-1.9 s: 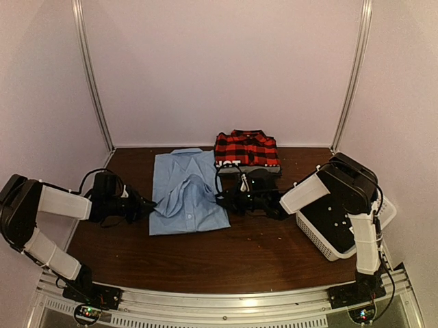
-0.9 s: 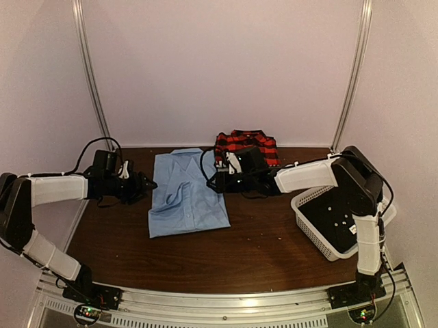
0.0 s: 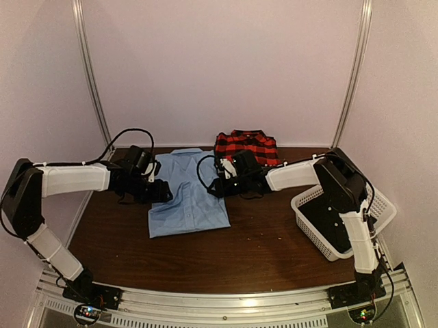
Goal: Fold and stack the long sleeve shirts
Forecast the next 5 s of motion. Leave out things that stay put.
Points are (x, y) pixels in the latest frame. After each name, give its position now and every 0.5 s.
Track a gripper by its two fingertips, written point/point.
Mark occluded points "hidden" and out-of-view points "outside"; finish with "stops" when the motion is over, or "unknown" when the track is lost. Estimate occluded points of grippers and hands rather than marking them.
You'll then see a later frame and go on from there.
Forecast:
robot's left gripper: (157, 199)/(172, 198) (166, 195)/(166, 195) (162, 189)/(162, 189) (158, 187)/(158, 187) (144, 185)/(155, 183) (148, 178)/(153, 177) (165, 193)/(165, 193) (160, 193)/(160, 193) (160, 185)/(160, 185) (161, 229)/(161, 229) (159, 230)/(159, 230)
robot's right gripper: (209, 191)/(217, 189) (212, 190)/(213, 190) (219, 182)/(219, 182) (217, 189)/(217, 189) (218, 189)/(229, 187) (209, 180)/(218, 179) (201, 189)/(208, 189) (212, 186)/(218, 187) (217, 180)/(223, 181) (187, 204)/(194, 203) (198, 228)/(205, 227)

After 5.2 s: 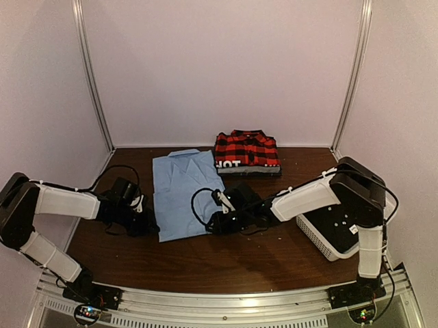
robot's left gripper: (159, 230)/(159, 230) (164, 224)/(164, 224) (187, 237)/(187, 237) (183, 243)/(183, 243) (174, 245)/(174, 245) (155, 246)/(156, 246) (153, 249)/(156, 248) (144, 239)/(154, 234) (137, 255)/(152, 241) (142, 257)/(155, 246) (158, 256)/(166, 250)
robot's right gripper: (207, 228)/(214, 228) (220, 226)/(226, 228) (223, 207)/(229, 208) (240, 219)/(247, 219) (239, 230)/(246, 230) (241, 237)/(249, 238) (253, 226)/(264, 227) (257, 215)/(268, 214) (258, 215)/(271, 215) (259, 215)/(279, 219) (254, 225)/(273, 230)

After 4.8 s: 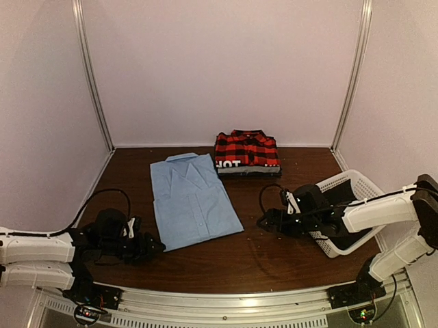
light blue shirt: (192, 202) (192, 202) (192, 202) (192, 202) (192, 202) (190, 205) (190, 215) (190, 218) (191, 210) (192, 209) (193, 207)
robot's left gripper: (154, 256)/(165, 248) (160, 256)/(166, 251) (157, 255)/(164, 250) (162, 252)/(166, 249) (165, 250)/(166, 249) (158, 252)/(158, 251) (147, 256)/(148, 255) (143, 257)/(143, 257) (143, 241)/(143, 241) (150, 217)/(151, 217) (152, 279)/(152, 279)
robot's right gripper: (257, 223)/(277, 229) (240, 229)/(253, 231) (236, 230)/(247, 231) (234, 229)/(241, 229) (235, 229)/(240, 230) (236, 236)/(236, 236) (234, 252)/(234, 252) (232, 254)/(232, 254) (232, 238)/(232, 238) (229, 210)/(229, 210) (240, 269)/(240, 269)

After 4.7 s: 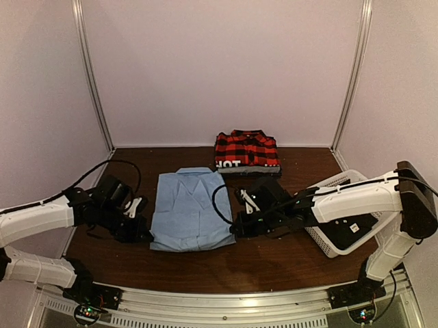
light blue shirt: (192, 210) (193, 206) (194, 201) (195, 196) (202, 223) (203, 235) (206, 220) stops
robot's left gripper: (153, 239)/(153, 239) (151, 281)/(151, 281) (151, 232)/(151, 232) (168, 196)/(168, 196) (171, 225)/(172, 225) (167, 220)/(167, 220) (172, 196)/(172, 196) (155, 187)/(164, 184) (180, 189)/(185, 188) (190, 194)/(194, 193) (172, 194)/(176, 193)
robot's right gripper: (230, 231)/(230, 231) (238, 271)/(238, 271) (227, 229)/(228, 229) (224, 192)/(224, 192) (234, 219)/(234, 219) (240, 217)/(240, 217) (239, 191)/(239, 191) (238, 189)/(250, 191) (218, 186)/(227, 186) (219, 192)/(228, 191) (228, 191)/(236, 190)

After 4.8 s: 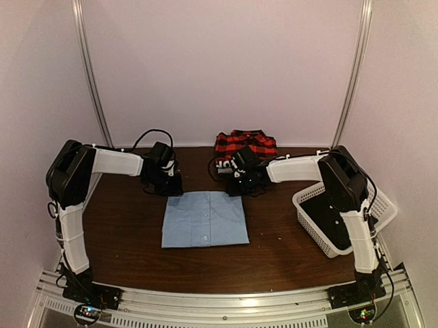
light blue shirt: (205, 219) (205, 219) (205, 219) (205, 219) (205, 219) (205, 220) (205, 222) (205, 223) (198, 222) (189, 221) (178, 215)
robot's left gripper: (179, 194)/(183, 193) (164, 189)/(169, 189) (162, 206)/(171, 205) (159, 215)/(169, 213) (160, 220)/(170, 219) (166, 220)/(173, 219) (173, 223)/(173, 223) (169, 225)/(169, 225) (152, 219)/(153, 219) (151, 214)/(151, 213) (149, 198)/(150, 198)
robot's right gripper: (227, 191)/(235, 190) (231, 187)/(241, 186) (229, 188)/(237, 187) (233, 208)/(241, 206) (237, 203)/(246, 202) (245, 208)/(255, 207) (245, 207)/(255, 206) (245, 206)/(255, 205) (236, 208)/(246, 207) (225, 217)/(229, 216) (215, 223)/(219, 222)

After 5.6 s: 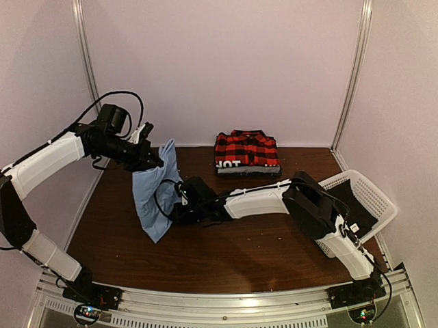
light blue shirt: (157, 191) (159, 191) (167, 195) (192, 214) (213, 235) (213, 235) (213, 235) (216, 237) (220, 244) (222, 249) (222, 249)
robot's left gripper: (162, 165)/(163, 165) (167, 167)/(167, 166) (176, 176)/(176, 176) (233, 221)/(241, 220) (194, 188)/(205, 185) (174, 208)/(185, 208) (171, 219)/(183, 219) (181, 225)/(183, 224) (186, 244)/(187, 244) (178, 239)/(188, 239) (193, 184)/(203, 184)
robot's right gripper: (170, 218)/(174, 218) (170, 211)/(175, 212) (189, 193)/(194, 196) (233, 169)/(245, 173) (247, 208)/(261, 209) (251, 236)/(262, 236) (248, 237)/(258, 237) (248, 234)/(255, 234) (255, 236)/(257, 236) (257, 237)/(269, 236) (254, 194)/(272, 195)

